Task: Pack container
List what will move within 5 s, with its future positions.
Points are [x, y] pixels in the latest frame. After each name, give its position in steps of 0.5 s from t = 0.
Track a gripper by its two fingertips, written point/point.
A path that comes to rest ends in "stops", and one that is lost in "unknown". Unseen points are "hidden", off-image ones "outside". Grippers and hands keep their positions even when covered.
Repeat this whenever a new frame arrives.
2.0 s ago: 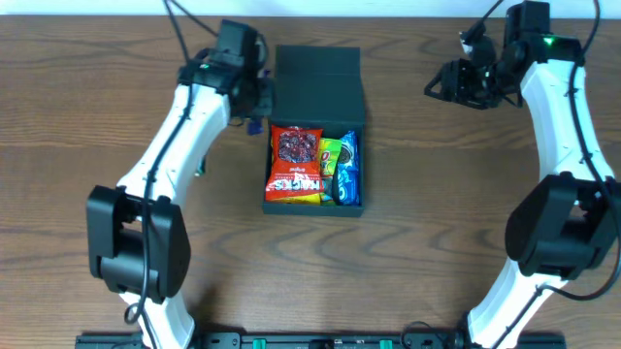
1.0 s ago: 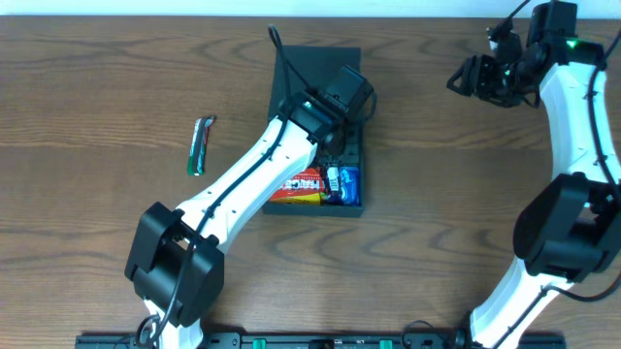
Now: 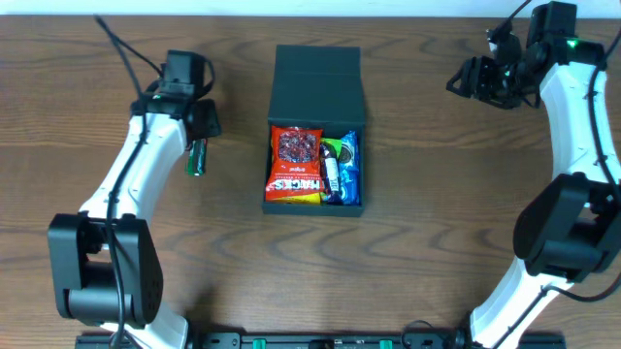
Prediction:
green snack bar: [200, 145] [202, 139] [204, 132] [207, 126] [293, 148] [344, 162] stops
left gripper: [189, 135]/[214, 136] [192, 131]/[214, 132] [196, 127]/[214, 127] [199, 123]/[214, 123] [281, 137]/[301, 140] [311, 133]/[332, 137] [263, 102]/[280, 102] [240, 87]/[252, 84] [254, 96]/[263, 92] [264, 97]/[269, 91] [268, 88]/[271, 81]
right gripper: [447, 88]/[448, 84] [447, 88]/[448, 84] [447, 88]/[448, 84] [447, 88]/[448, 84] [462, 85]/[463, 81] [458, 86]/[459, 82] [423, 93]/[424, 89] [394, 103]/[394, 99] [375, 115]/[374, 110] [368, 119]/[367, 113] [370, 111]/[369, 104]

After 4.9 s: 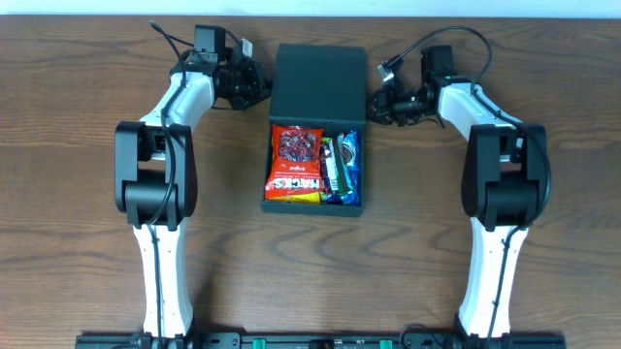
dark green box with hinged lid: [315, 130] [318, 106] [314, 167] stops
left gripper: [269, 93]/[273, 86] [263, 66]/[264, 61] [266, 75]/[267, 71] [252, 130]/[257, 121] [239, 184]/[246, 171] [233, 284]/[237, 277] [249, 300]/[252, 294] [180, 242]/[226, 241] [163, 234]/[212, 232] stops
right gripper: [369, 116]/[368, 111] [373, 88]/[373, 80] [378, 107]/[378, 103] [389, 134]/[389, 130] [399, 161]/[399, 156] [396, 293]/[397, 289] [384, 305]/[384, 302] stops

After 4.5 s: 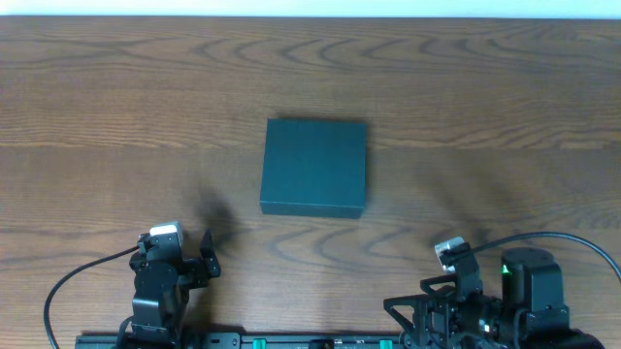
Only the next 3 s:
right gripper: [384, 305]/[384, 302] [385, 305]/[385, 300] [387, 292]/[399, 281] [388, 254]/[436, 232] [383, 253]/[428, 240] stops

